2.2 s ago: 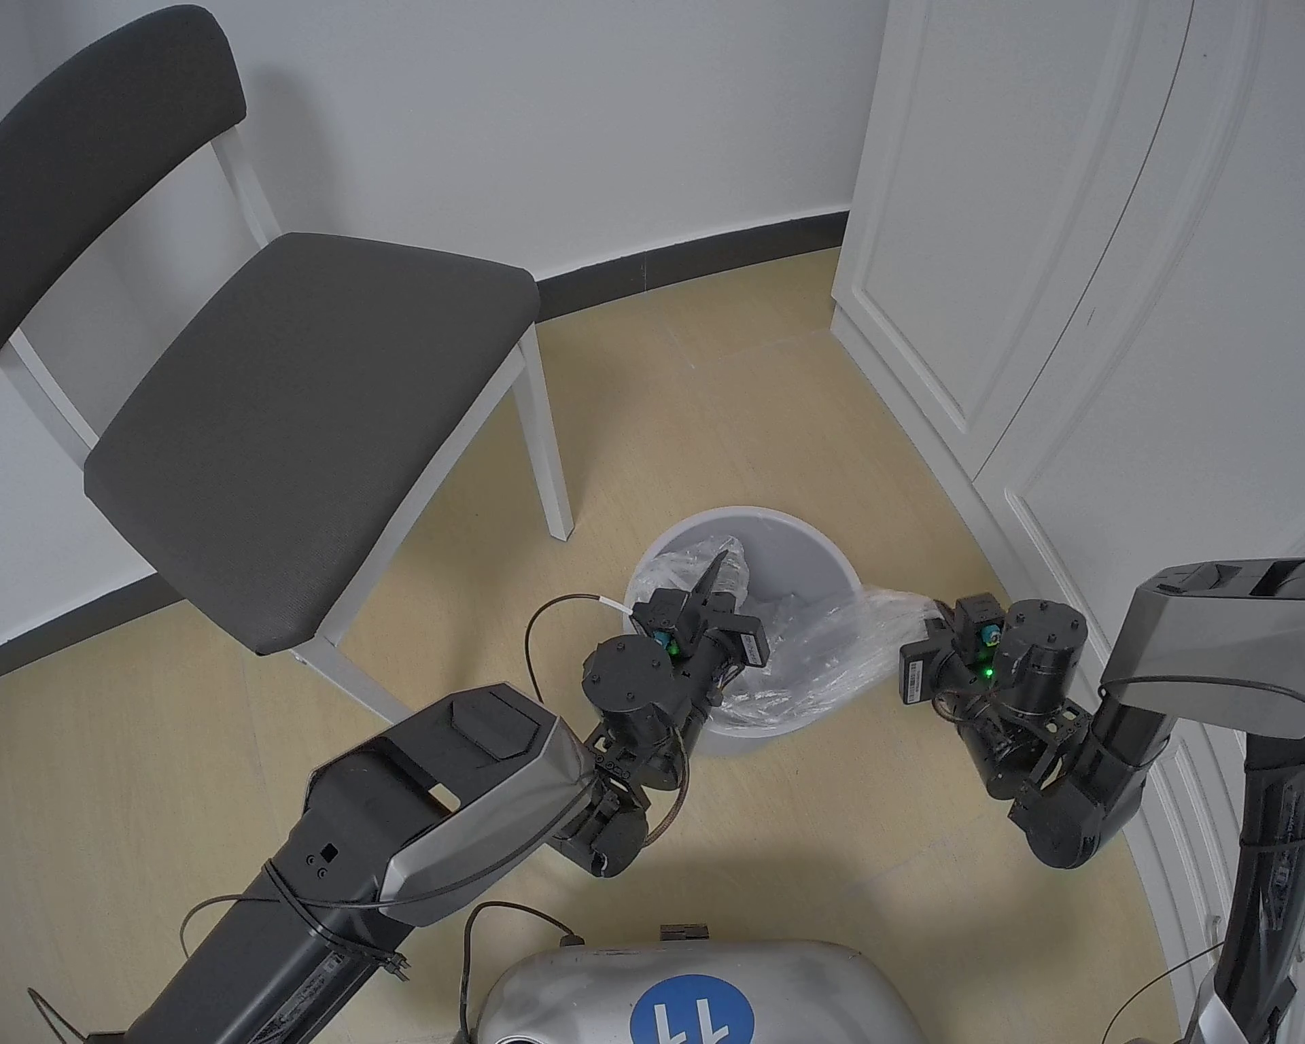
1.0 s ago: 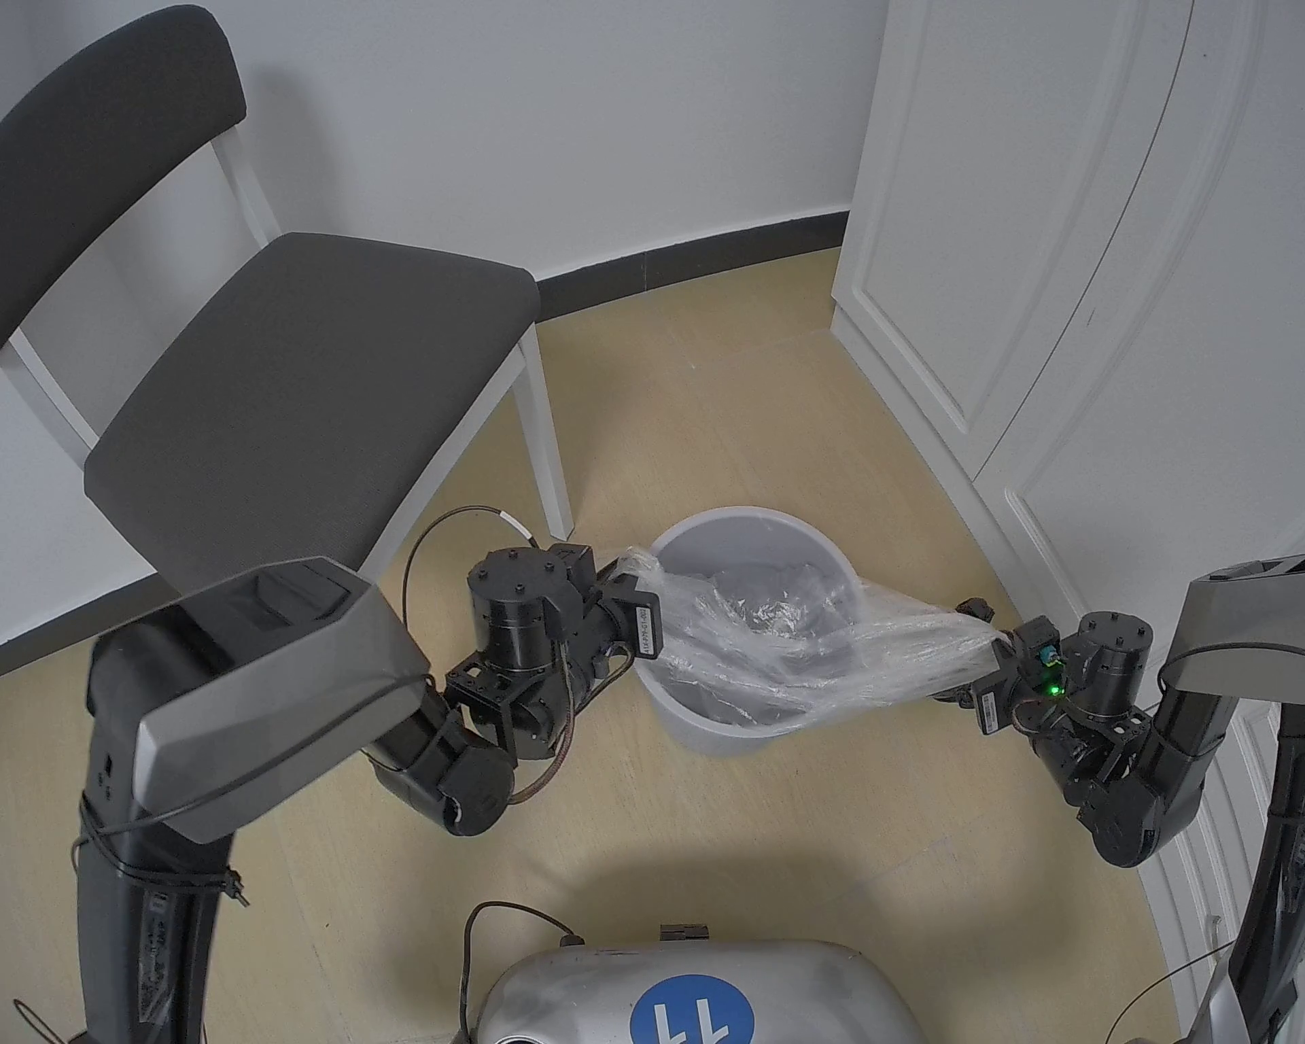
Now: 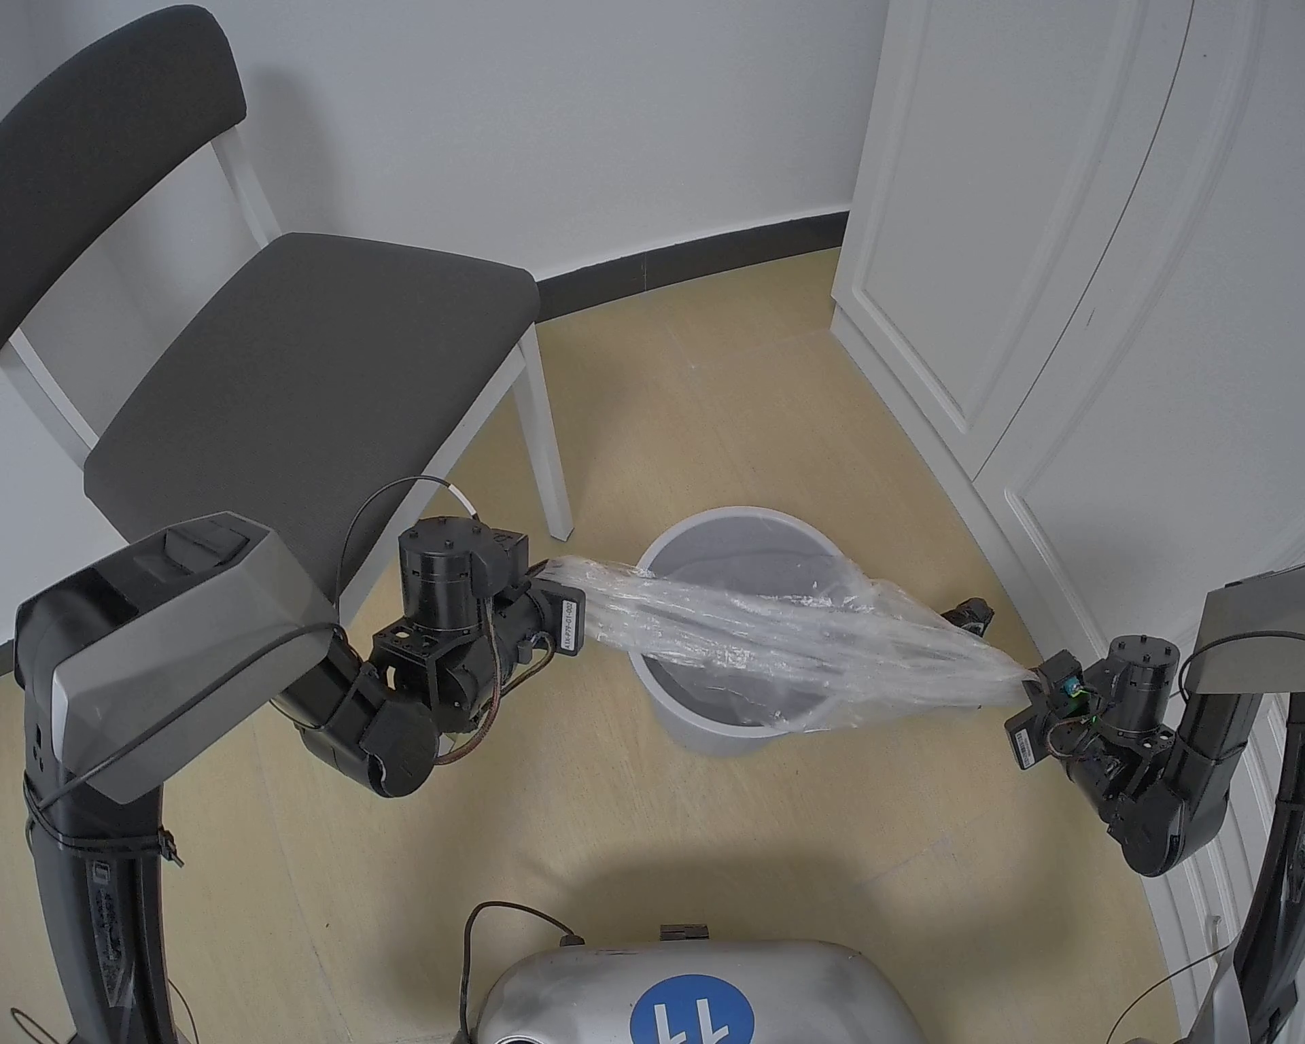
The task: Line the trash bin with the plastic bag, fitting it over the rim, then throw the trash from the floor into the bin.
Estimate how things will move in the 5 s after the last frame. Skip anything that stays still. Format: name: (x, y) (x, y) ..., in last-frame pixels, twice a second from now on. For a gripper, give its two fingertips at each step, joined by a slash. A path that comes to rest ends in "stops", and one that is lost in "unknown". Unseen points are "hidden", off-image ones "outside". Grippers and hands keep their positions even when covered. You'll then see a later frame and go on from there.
clear plastic bag: (785, 648) (777, 624) (773, 616) (770, 620) (769, 624) (770, 624) (771, 617) (772, 620) (778, 629) (782, 645) (780, 664)
robot's left gripper: (553, 570)/(558, 571) (535, 560)/(540, 561) (540, 549)/(545, 550) (558, 578)/(563, 579) (549, 606)/(554, 608) (542, 594)/(548, 595) (533, 582)/(538, 583) (535, 580)/(541, 582) (545, 606)/(550, 607) (529, 652)/(535, 654) (525, 693)/(530, 696)
robot's right gripper: (1028, 678)/(1033, 675) (1030, 667)/(1035, 664) (1007, 616)/(1011, 614) (976, 623)/(981, 621) (997, 647)/(1001, 645) (1006, 624)/(1011, 622) (1025, 622)/(1029, 620) (1021, 621)/(1026, 619) (1009, 630)/(1014, 628) (1028, 663)/(1032, 661) (1037, 712)/(1041, 709)

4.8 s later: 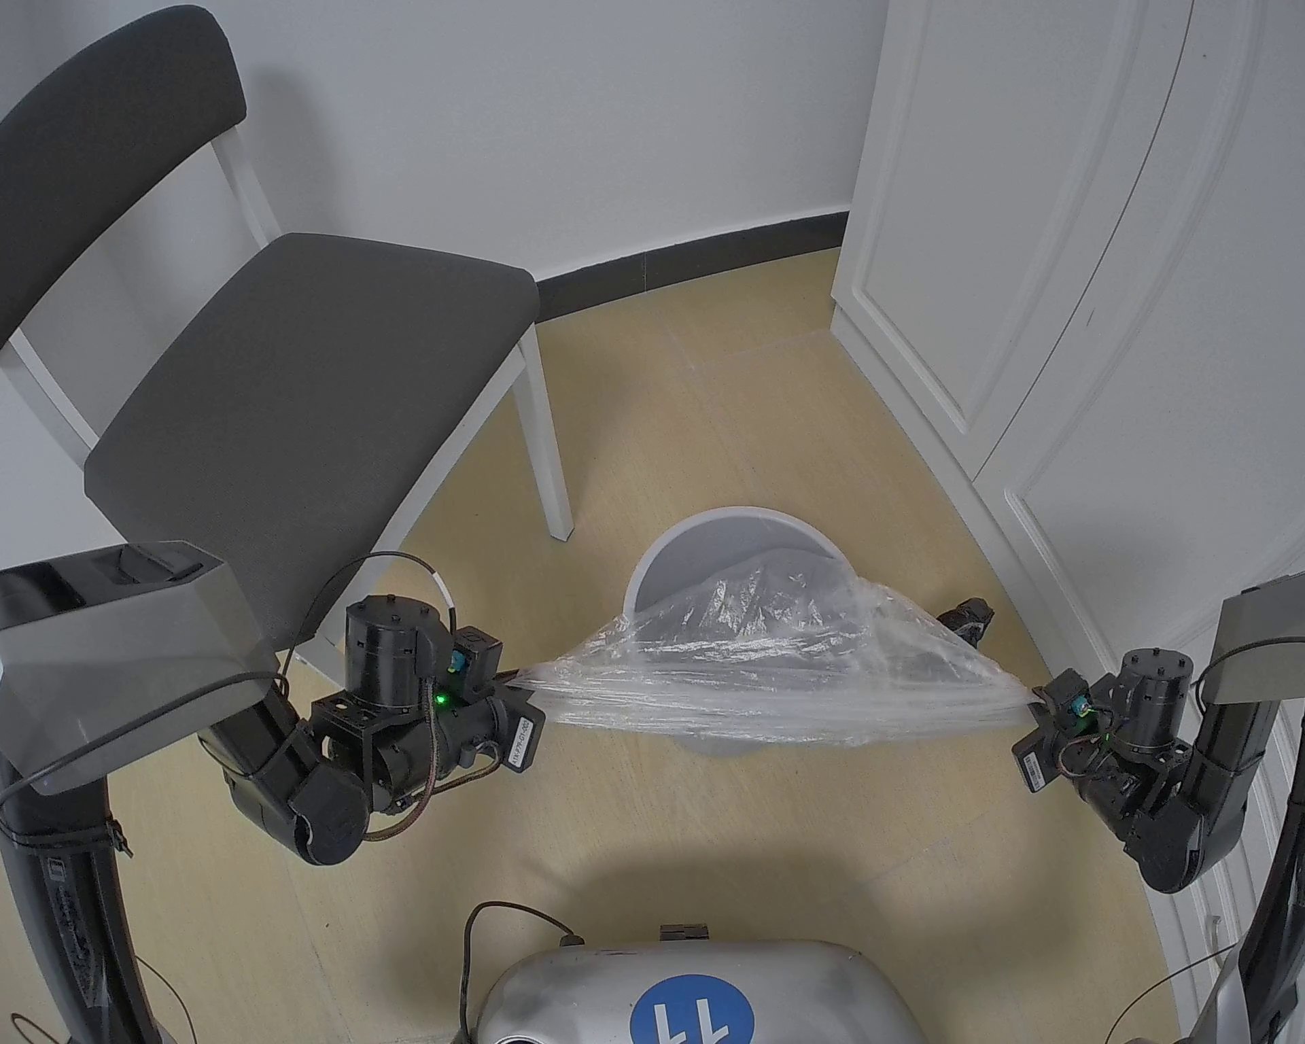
clear plastic bag: (781, 661) (779, 669) (779, 669) (779, 662) (774, 633) (769, 596) (765, 587) (766, 608) (766, 628) (767, 645) (769, 657)
robot's left gripper: (527, 680)/(532, 682) (515, 694)/(520, 697) (518, 692)/(523, 695) (522, 668)/(527, 671) (530, 625)/(535, 627) (538, 582)/(543, 583) (522, 586)/(527, 587) (529, 644)/(534, 646) (531, 648)/(537, 650) (505, 661)/(510, 663) (492, 659)/(497, 662)
robot's right gripper: (1035, 698)/(1039, 695) (1046, 709)/(1050, 706) (1044, 717)/(1048, 714) (1022, 734)/(1026, 730) (1019, 674)/(1023, 671) (1007, 585)/(1011, 584) (1024, 573)/(1029, 573) (1017, 593)/(1021, 592) (993, 615)/(998, 615) (1021, 645)/(1026, 643) (1055, 672)/(1059, 670)

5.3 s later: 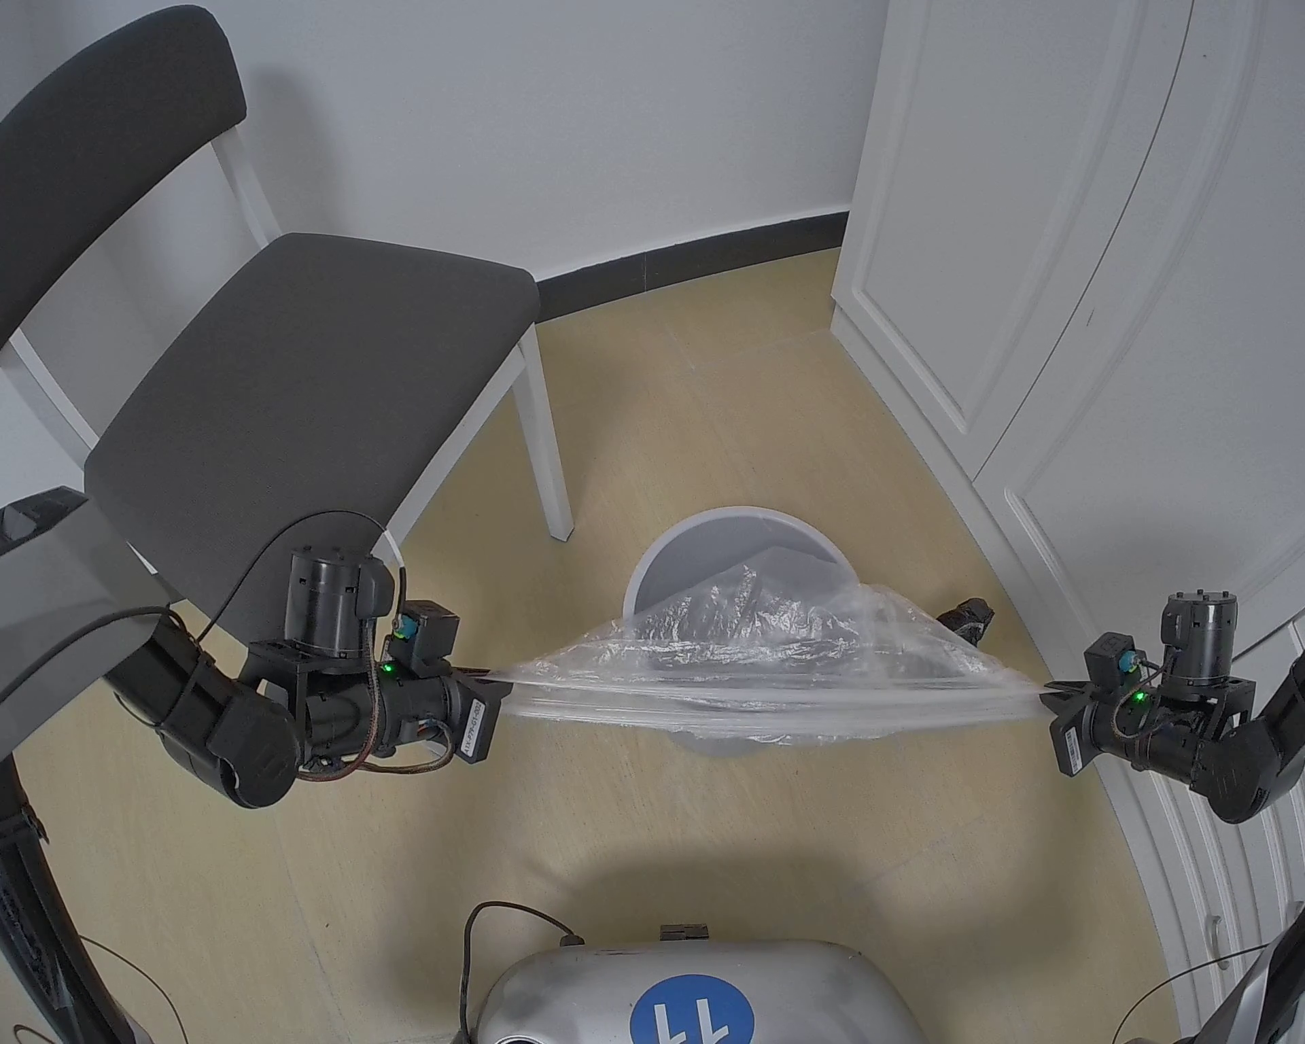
clear plastic bag: (771, 663) (773, 683) (771, 685) (769, 662) (767, 646) (770, 617) (771, 605) (763, 640) (763, 673) (769, 699) (771, 703)
robot's left gripper: (493, 679)/(497, 682) (492, 704)/(497, 708) (501, 717)/(505, 720) (502, 693)/(507, 696) (495, 682)/(500, 685) (499, 634)/(504, 637) (513, 641)/(518, 643) (520, 705)/(524, 708) (510, 739)/(514, 742) (511, 779)/(515, 783) (507, 782)/(510, 786)
robot's right gripper: (1055, 692)/(1059, 689) (1049, 738)/(1052, 734) (1043, 750)/(1047, 746) (1050, 667)/(1054, 664) (1035, 632)/(1039, 630) (1046, 535)/(1050, 533) (1032, 546)/(1036, 544) (999, 630)/(1003, 628) (1027, 681)/(1030, 677) (1036, 711)/(1039, 707) (1050, 708)/(1053, 704)

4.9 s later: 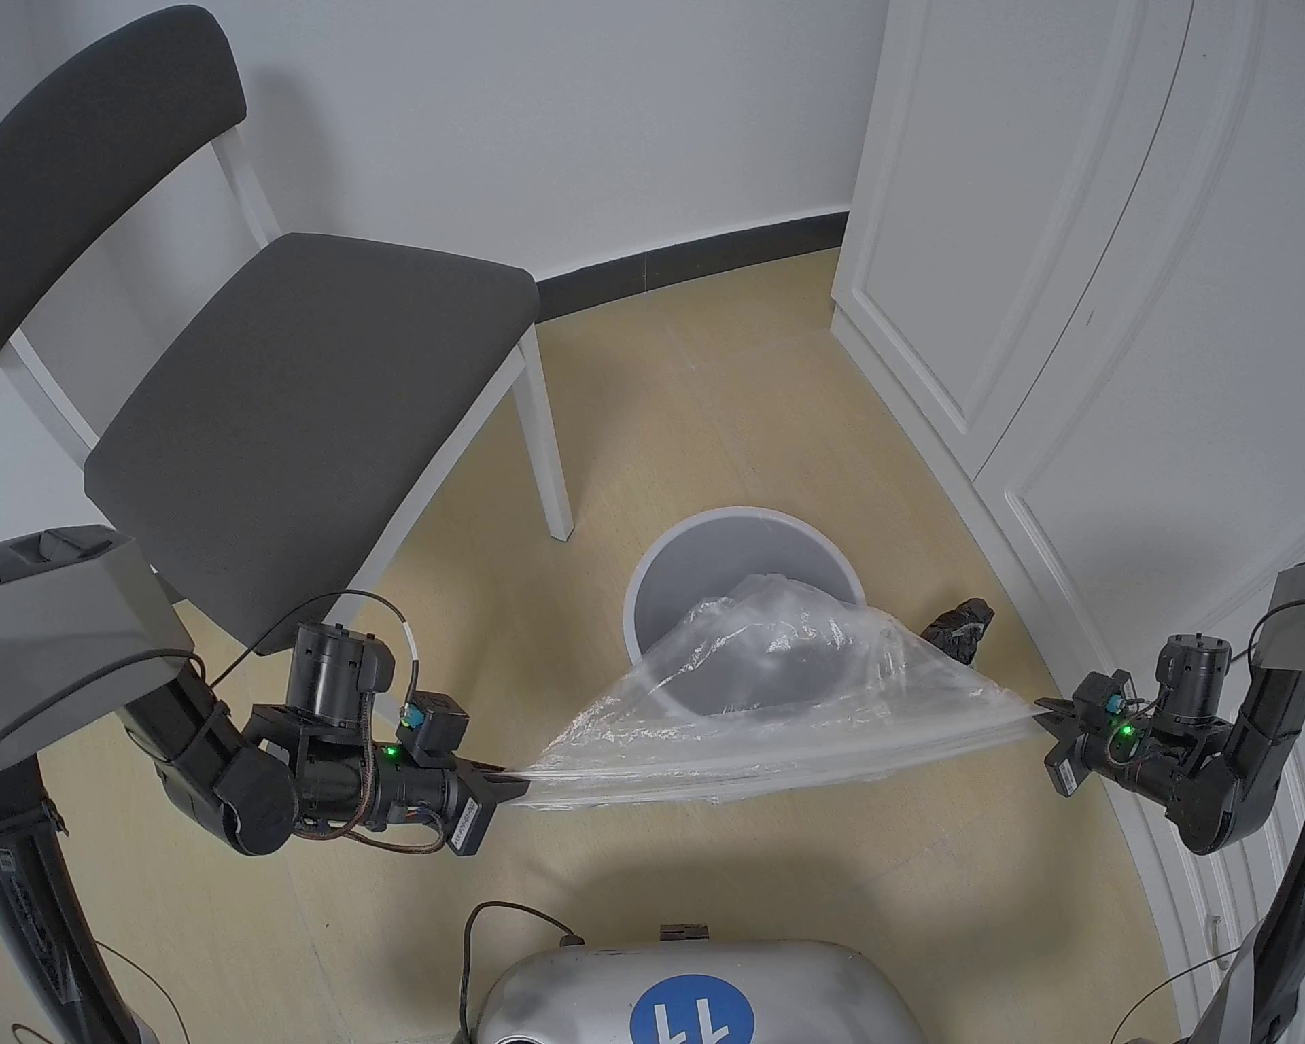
clear plastic bag: (771, 703) (771, 691) (767, 665) (757, 653) (744, 659) (742, 660) (742, 661) (744, 655) (748, 658) stops
robot's left gripper: (509, 783)/(512, 787) (515, 763)/(518, 767) (526, 718)/(530, 721) (548, 685)/(553, 687) (545, 674)/(551, 677) (553, 686)/(558, 689) (556, 693)/(561, 696) (550, 661)/(555, 664) (555, 671)/(560, 674) (557, 704)/(562, 707) (535, 693)/(567, 710)
robot's right gripper: (1048, 708)/(1051, 704) (1044, 699)/(1048, 695) (1027, 654)/(1031, 652) (979, 670)/(983, 667) (969, 660)/(973, 657) (964, 656)/(968, 654) (964, 656)/(968, 654) (947, 664)/(988, 642) (953, 717)/(1009, 651) (967, 660)/(1044, 609) (908, 552)/(994, 517)

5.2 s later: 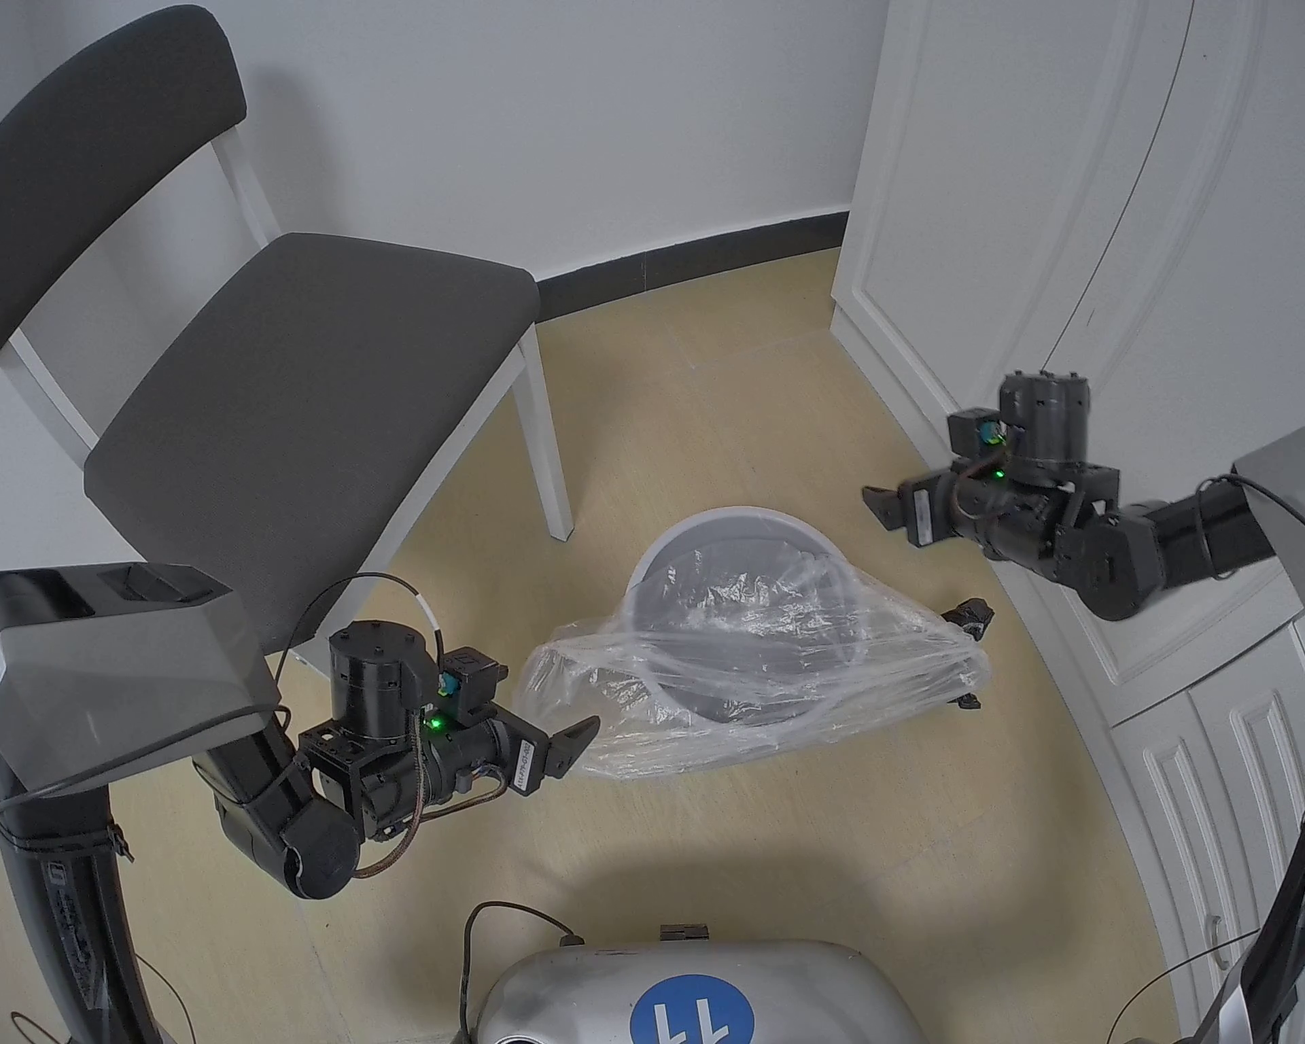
robot's left gripper: (505, 675)/(592, 724) (491, 672)/(581, 726) (488, 669)/(578, 723) (486, 668)/(576, 722) (483, 664)/(573, 717) (474, 653)/(565, 708) (468, 643)/(562, 700) (464, 637)/(558, 693) (463, 635)/(557, 692) (457, 632)/(551, 687) (454, 617)/(548, 671)
robot's right gripper: (868, 490)/(959, 463) (721, 512)/(815, 504) (689, 563)/(781, 554) (689, 582)/(777, 573) (697, 564)/(791, 542) (745, 627)/(824, 552) (747, 681)/(812, 581) (712, 703)/(773, 604) (702, 706)/(760, 612) (737, 630)/(741, 625) (738, 516)/(742, 513)

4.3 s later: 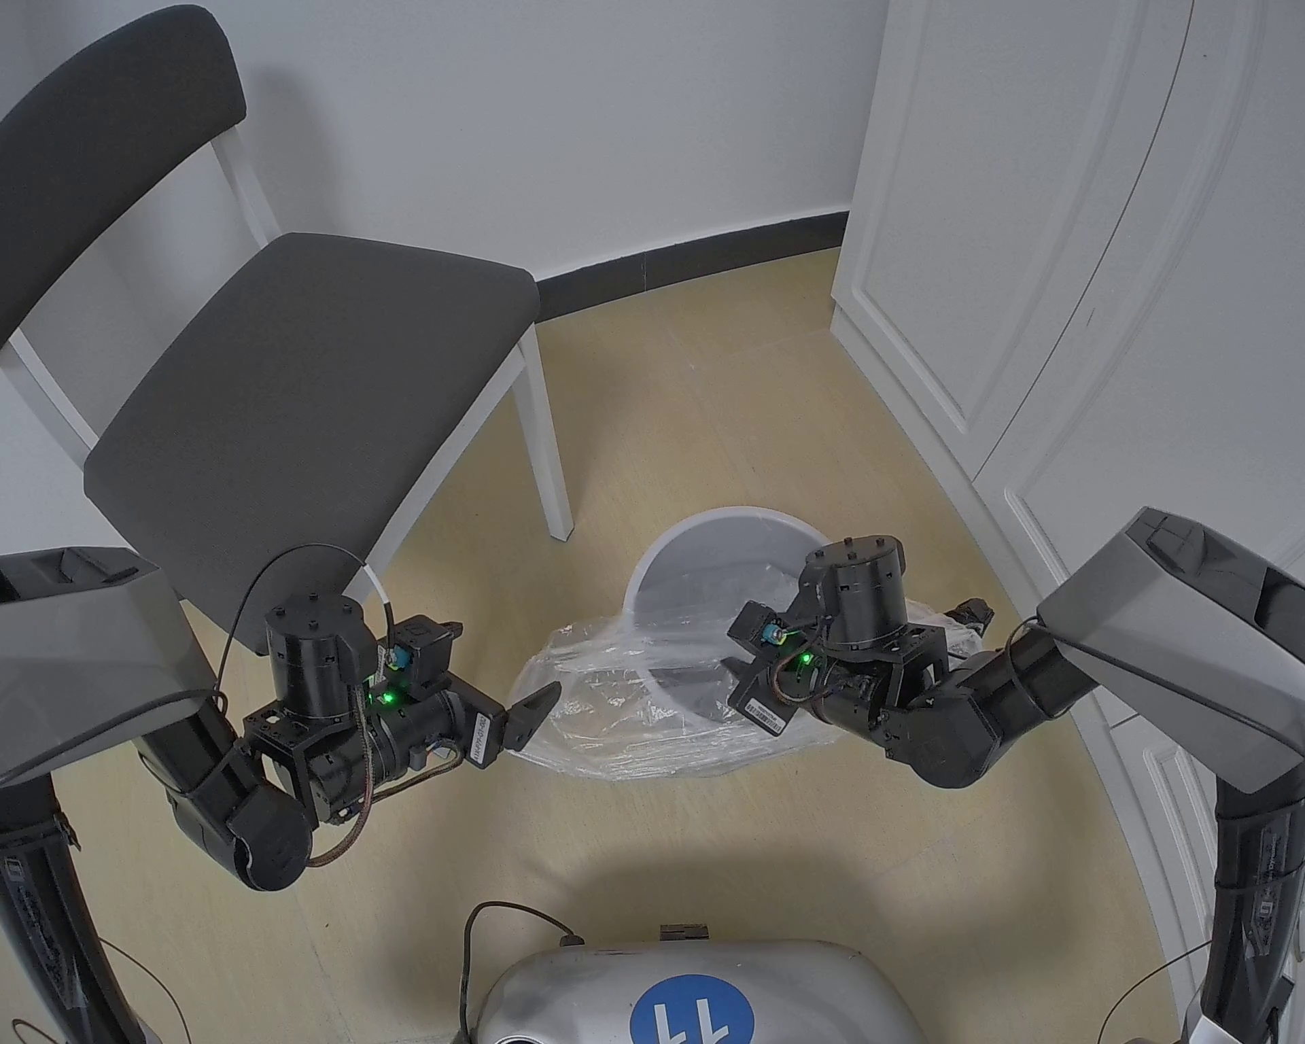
clear plastic bag: (742, 677) (741, 655) (739, 632) (738, 610) stops
robot's left gripper: (459, 633)/(553, 688) (456, 628)/(550, 683) (450, 601)/(547, 654) (439, 583)/(540, 634) (440, 583)/(542, 637) (446, 592)/(547, 648) (452, 599)/(553, 656) (468, 604)/(571, 664) (533, 585)/(643, 619) (524, 550)/(632, 561) (519, 558)/(624, 569)
robot's right gripper: (728, 657)/(750, 623) (741, 561)/(744, 557) (737, 489)/(742, 487) (759, 472)/(764, 471) (748, 446)/(753, 445) (704, 448)/(793, 438) (712, 506)/(803, 482) (807, 570)/(905, 548) (842, 549)/(942, 555) (839, 553)/(931, 565) (851, 535)/(937, 554)

